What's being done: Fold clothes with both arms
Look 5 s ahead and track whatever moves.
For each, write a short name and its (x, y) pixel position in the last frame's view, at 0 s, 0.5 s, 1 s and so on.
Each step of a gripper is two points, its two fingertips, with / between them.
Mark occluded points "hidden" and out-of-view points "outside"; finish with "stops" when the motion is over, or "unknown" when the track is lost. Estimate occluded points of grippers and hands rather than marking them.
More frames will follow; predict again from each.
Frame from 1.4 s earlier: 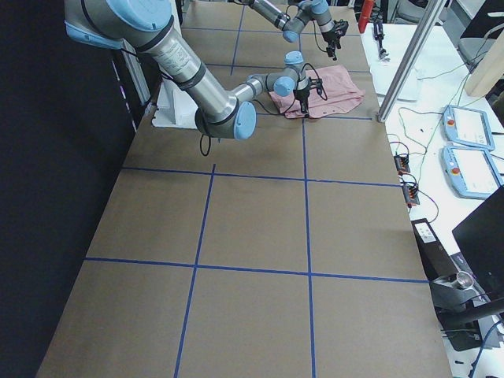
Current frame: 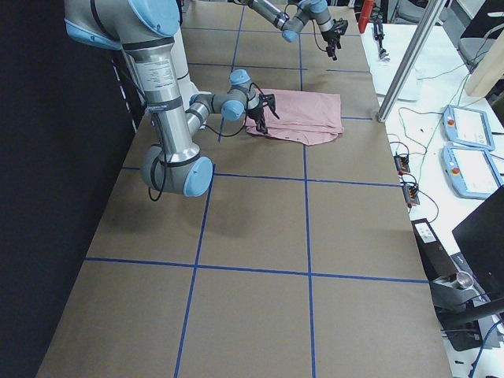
robot's right gripper: (266, 133)/(266, 134) (263, 117)/(265, 127) (253, 114)/(256, 123) (250, 120)/(252, 123) (249, 120)/(251, 122) (249, 120)/(250, 122) (251, 122)/(251, 122) (249, 126)/(249, 126) (247, 117)/(249, 120) (247, 120)/(249, 123) (248, 122)/(249, 124)

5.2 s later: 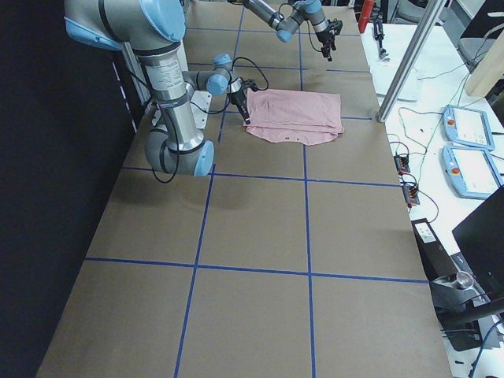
robot's right gripper: (248, 123)/(249, 124) (249, 124)/(249, 124) (243, 129)/(243, 130) (244, 122)/(247, 129) (250, 121)/(253, 127) (254, 123)/(255, 127) (254, 126)/(256, 128) (256, 127)/(256, 127) (256, 127)/(256, 127) (255, 134)/(255, 134) (252, 136)/(252, 137)

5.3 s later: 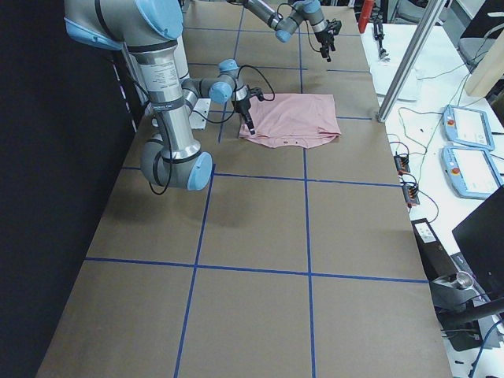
robot's left gripper: (333, 54)/(328, 64) (321, 58)/(317, 64) (286, 70)/(284, 74) (258, 82)/(260, 85) (246, 92)/(248, 94) (242, 94)/(244, 97) stops
robot's right gripper: (252, 127)/(254, 132) (249, 111)/(251, 123) (248, 109)/(249, 125) (252, 107)/(250, 123) (253, 107)/(251, 123) (253, 107)/(251, 124) (254, 107)/(251, 124) (254, 107)/(251, 124) (254, 107)/(252, 124) (254, 108)/(249, 123) (251, 115)/(244, 126)

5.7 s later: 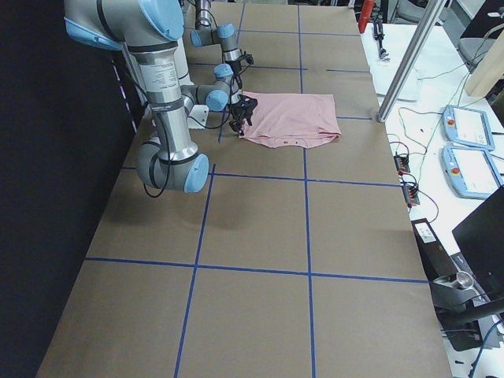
pink shirt: (290, 120) (290, 120) (290, 120) (290, 120) (290, 120) (289, 118) (289, 117) (286, 115) (280, 113) (273, 112) (271, 112)
robot's left gripper: (241, 97)/(241, 97) (241, 98)/(241, 98) (241, 97)/(241, 97) (241, 97)/(241, 97) (241, 97)/(241, 97) (240, 97)/(241, 97) (240, 96)/(241, 97) (232, 72)/(232, 73) (228, 56)/(228, 56) (255, 66)/(255, 66) (272, 79)/(272, 79)
robot's right gripper: (251, 126)/(243, 135) (250, 128)/(243, 136) (249, 130)/(245, 135) (250, 129)/(245, 136) (250, 130)/(245, 137) (250, 131)/(246, 135) (249, 128)/(249, 129) (246, 112)/(246, 112) (238, 97)/(238, 98) (262, 100)/(262, 101) (287, 109)/(286, 110)

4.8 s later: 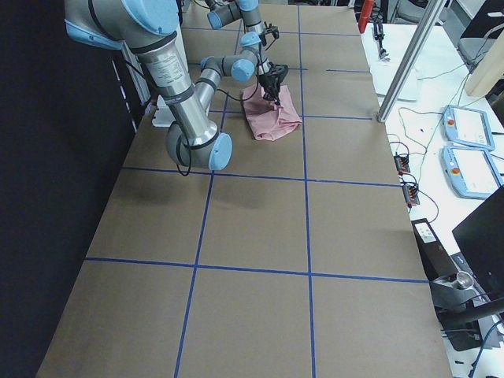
robot's left gripper: (265, 73)/(265, 73) (277, 83)/(277, 83) (281, 83)/(281, 85) (287, 69)/(286, 77) (287, 67)/(286, 75) (286, 68)/(285, 76) (286, 68)/(284, 75) (295, 49)/(290, 57) (306, 13)/(299, 21) outside/(296, 6) outside
robot's right gripper: (277, 104)/(277, 105) (291, 114)/(291, 114) (293, 113)/(292, 116) (286, 101)/(284, 112) (287, 112)/(288, 122) (308, 133)/(310, 142) (322, 146)/(325, 156) (316, 146)/(322, 158) (304, 169)/(312, 186) (296, 190)/(300, 210) (282, 211)/(284, 236)

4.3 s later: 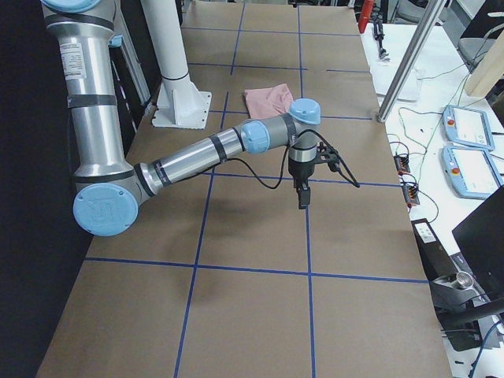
robot's left gripper: (302, 2)/(296, 10) outside outside/(289, 2) outside/(286, 3) outside/(290, 2) outside outside outside outside outside outside/(287, 0)
robot's right gripper: (297, 188)/(303, 207) (288, 202)/(290, 226) (268, 227)/(269, 253) (262, 244)/(263, 271) (262, 243)/(262, 270) stops

